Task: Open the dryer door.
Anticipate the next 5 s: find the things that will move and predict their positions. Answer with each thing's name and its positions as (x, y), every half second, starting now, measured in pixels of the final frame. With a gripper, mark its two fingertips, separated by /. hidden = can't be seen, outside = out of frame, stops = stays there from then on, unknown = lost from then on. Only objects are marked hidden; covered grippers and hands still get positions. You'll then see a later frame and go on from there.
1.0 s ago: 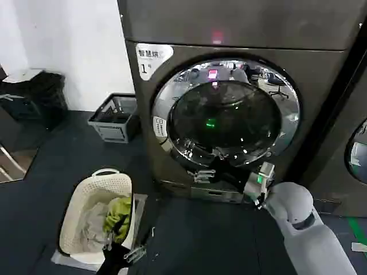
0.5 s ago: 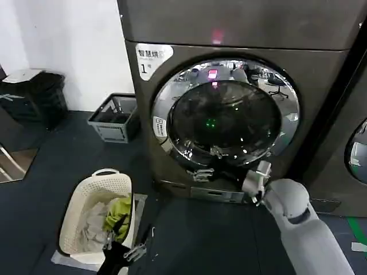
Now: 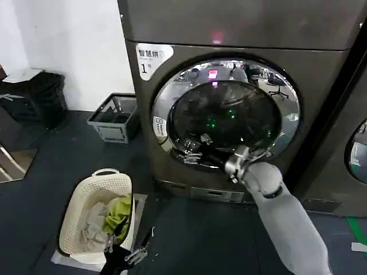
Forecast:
round glass dryer door: (226, 115) (226, 115) (226, 115) (225, 120) (226, 133) (230, 145) (233, 150) (239, 157) (257, 173) (298, 188) (330, 189)
left gripper: (126, 217)/(151, 227) (127, 218)/(152, 227) (125, 215)/(150, 223) (122, 209)/(143, 216) (113, 192)/(133, 199) (125, 175)/(143, 184) (158, 166)/(171, 180) (192, 165)/(203, 184) (222, 169)/(235, 192) (257, 170)/(270, 196) (287, 169)/(304, 196)
right gripper: (172, 150)/(189, 133) (159, 144)/(175, 129) (154, 146)/(170, 131) (153, 158)/(169, 141) (169, 197)/(175, 172) (211, 209)/(220, 177) (285, 190)/(307, 176) outside outside outside outside

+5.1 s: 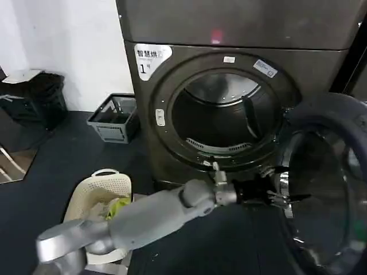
round glass dryer door: (336, 188) (351, 183) (356, 177) stops
left gripper: (292, 168)/(311, 196) (313, 162)/(333, 190) (305, 148)/(322, 176) (278, 141)/(293, 166) (216, 147)/(229, 170) (145, 166)/(154, 189) (93, 188)/(95, 212) (77, 199)/(74, 224) (75, 201)/(70, 226) (73, 201)/(67, 227) (72, 202)/(65, 227)

